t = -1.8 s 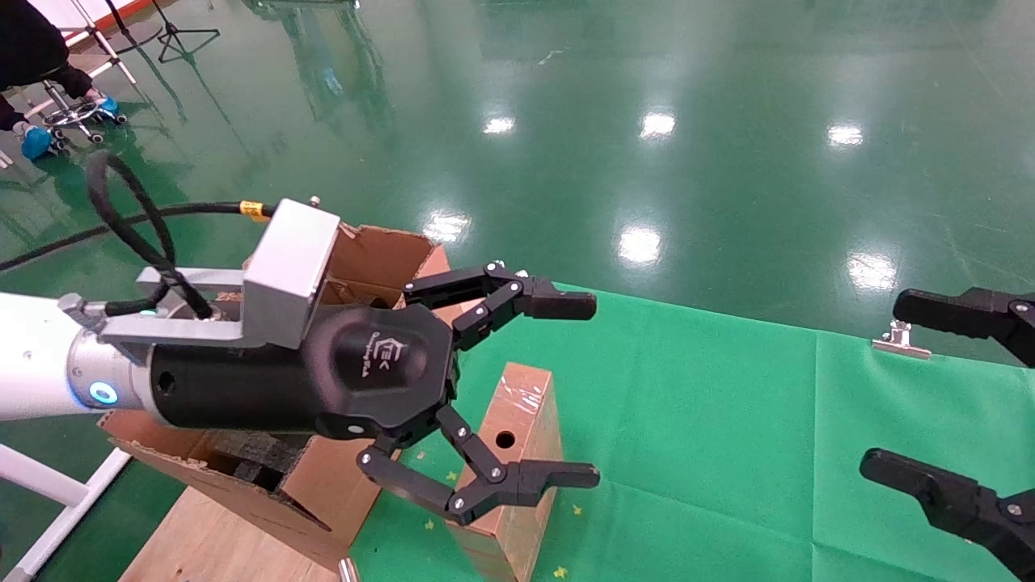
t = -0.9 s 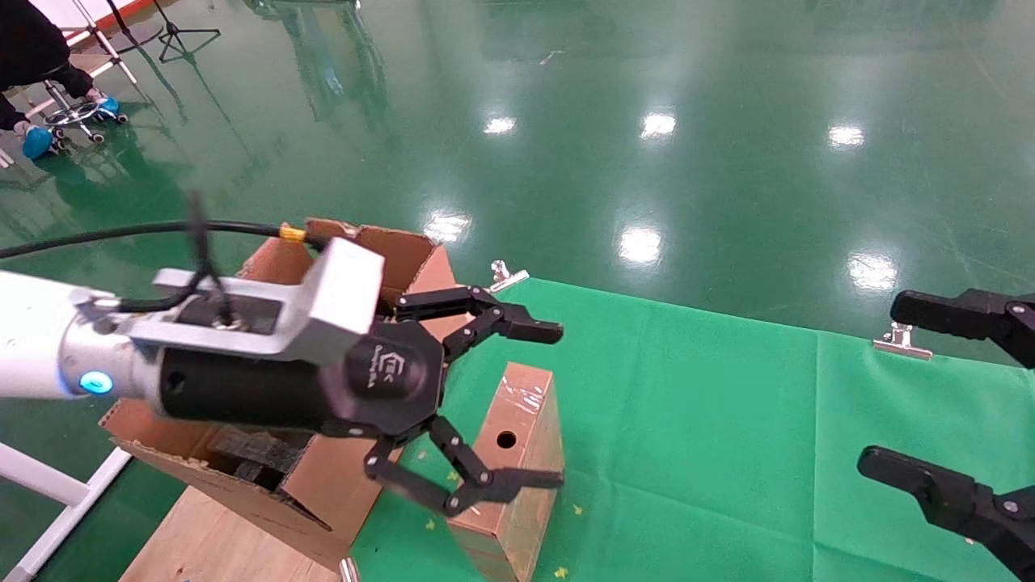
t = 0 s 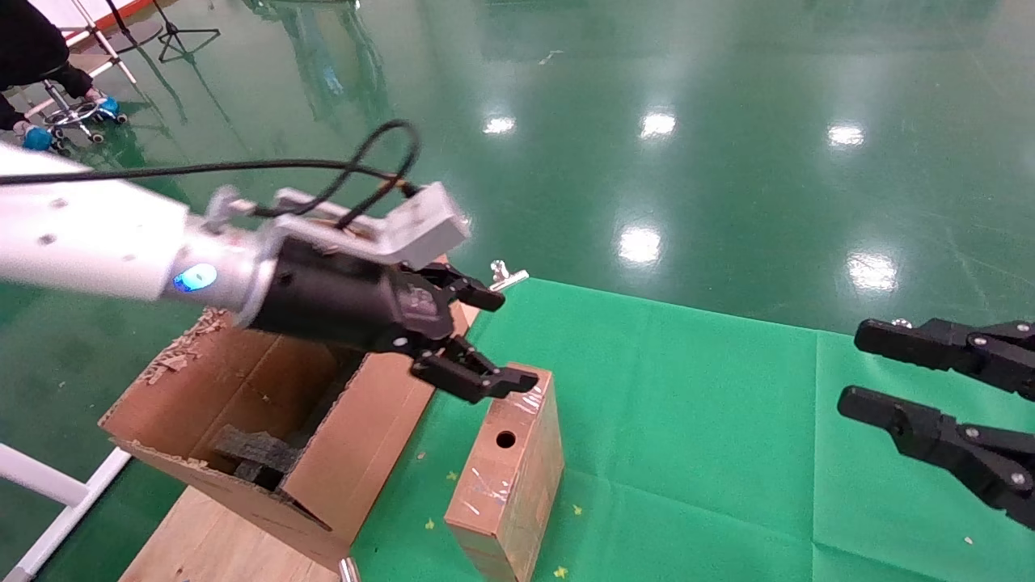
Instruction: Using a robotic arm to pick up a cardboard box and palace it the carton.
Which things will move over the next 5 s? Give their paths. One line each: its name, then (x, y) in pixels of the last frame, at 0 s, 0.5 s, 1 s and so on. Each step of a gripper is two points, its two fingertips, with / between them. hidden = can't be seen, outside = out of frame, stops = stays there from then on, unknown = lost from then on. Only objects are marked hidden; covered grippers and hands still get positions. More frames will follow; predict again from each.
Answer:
small brown cardboard box: (506, 472) (506, 472) (506, 472) (506, 472) (506, 472) (506, 472) (504, 473) (487, 340) (360, 298) (235, 298) (234, 341)
robot's left gripper: (534, 388)/(518, 315) (560, 409)/(520, 354) (550, 453)/(503, 403) (548, 476)/(501, 423) (548, 484)/(503, 429) (547, 482)/(503, 429) (544, 474)/(510, 434) (513, 332)/(496, 313) (314, 172)/(301, 158) (247, 267)/(236, 258) (231, 306)/(219, 299)
robot's right gripper: (1023, 457)/outside (1016, 421)/(1021, 399) (1016, 414)/(1018, 406) (1016, 414)/(1018, 406) (1017, 413)/(1018, 406) (1016, 423)/(1022, 397) (1023, 457)/outside outside outside stops

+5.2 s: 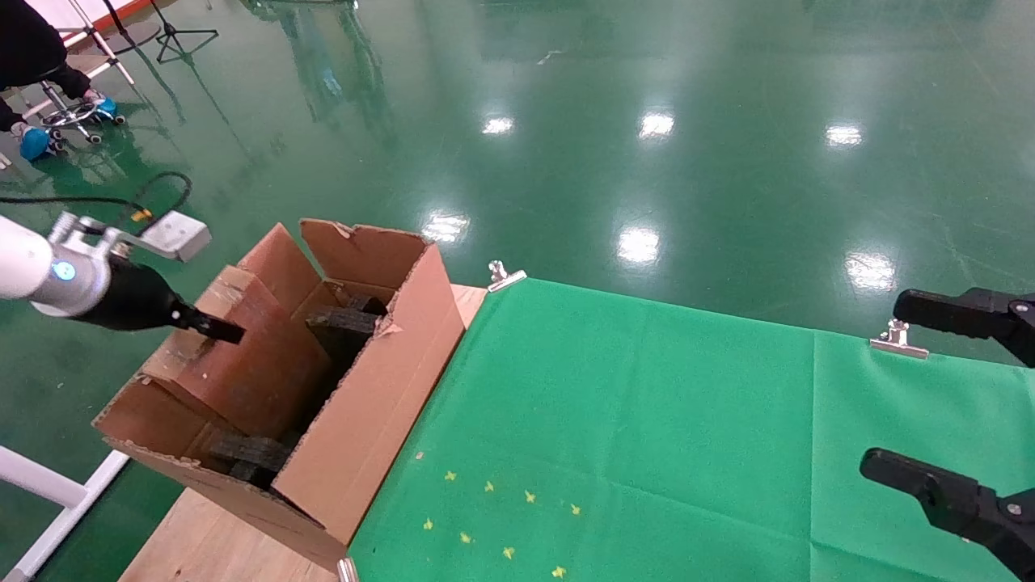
small brown cardboard box: (241, 359) (257, 383) (265, 388) (279, 389) (293, 394) (310, 417) (314, 422) (314, 422) (314, 422) (314, 422) hidden
robot's left gripper: (237, 322)/(225, 315) (255, 359)/(244, 353) (265, 364)/(253, 358) (267, 368)/(246, 356) (308, 332)/(275, 313) (353, 320)/(320, 295) (417, 324)/(389, 291) (489, 336)/(468, 288) (546, 365)/(532, 290) (584, 432)/(581, 310) (591, 473)/(592, 324)

